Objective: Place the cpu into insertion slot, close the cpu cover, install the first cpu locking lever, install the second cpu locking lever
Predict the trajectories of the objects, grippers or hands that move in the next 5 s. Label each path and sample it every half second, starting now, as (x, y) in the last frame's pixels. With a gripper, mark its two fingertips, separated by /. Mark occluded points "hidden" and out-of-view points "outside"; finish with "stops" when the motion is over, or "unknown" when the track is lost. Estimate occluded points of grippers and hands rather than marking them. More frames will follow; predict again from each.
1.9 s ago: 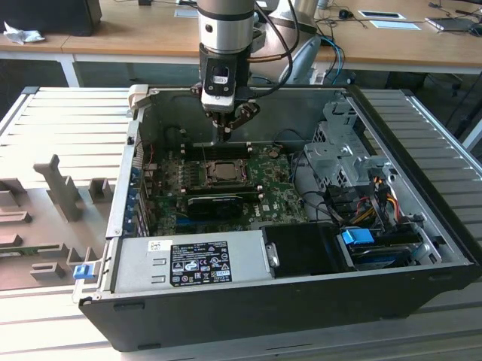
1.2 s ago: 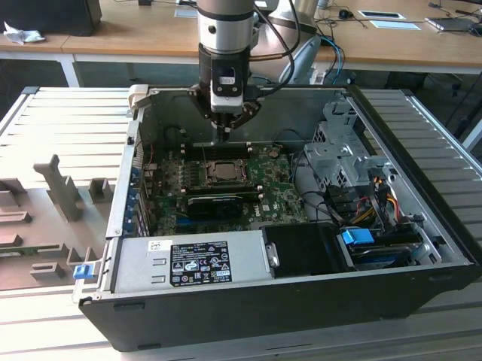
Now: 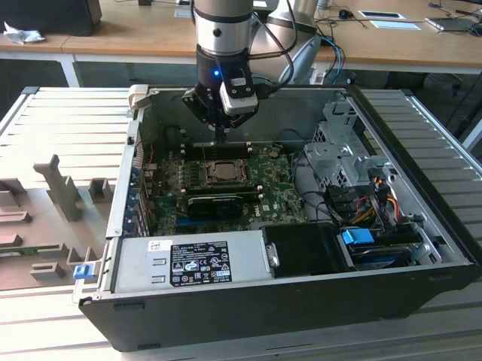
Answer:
gripper: (220, 147)/(220, 147) (215, 147)/(215, 147) (214, 147)/(214, 147) (210, 147)/(210, 147) (207, 148)/(207, 149) (205, 149)/(205, 149) (202, 149)/(202, 149) (198, 151)/(198, 152) (196, 152)/(195, 152) (195, 150)/(195, 150) (195, 146)/(194, 146)

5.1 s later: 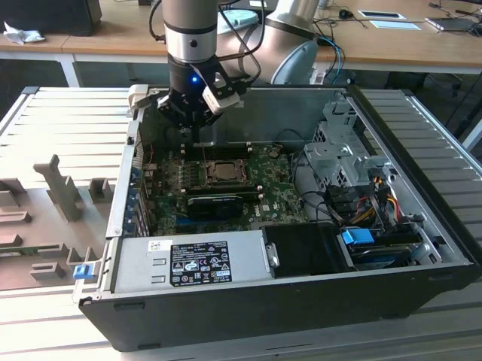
metal cpu locking lever: (204, 154) (204, 154) (207, 153) (209, 152) (221, 154) stops
gripper: (195, 146)/(195, 146) (198, 146)/(198, 146) (200, 146)/(199, 146) (206, 146)/(206, 146) (212, 146)/(212, 146) (214, 145)/(214, 145) (216, 147)/(216, 147) (217, 149)/(217, 149) (219, 150)/(219, 150) (220, 152)/(220, 152) (220, 154)/(220, 154)

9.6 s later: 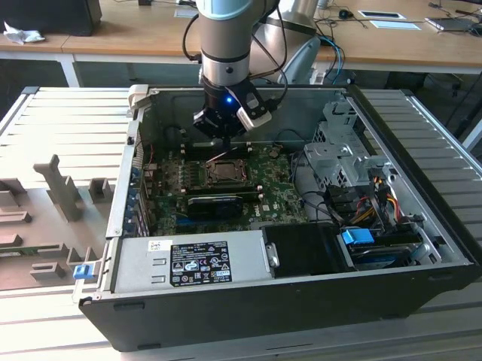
gripper: (226, 153)/(226, 153) (227, 154)/(227, 154) (228, 154)/(228, 154) (228, 155)/(228, 155) (228, 155)/(228, 155) (230, 156)/(230, 157) (231, 158)/(231, 158) stops

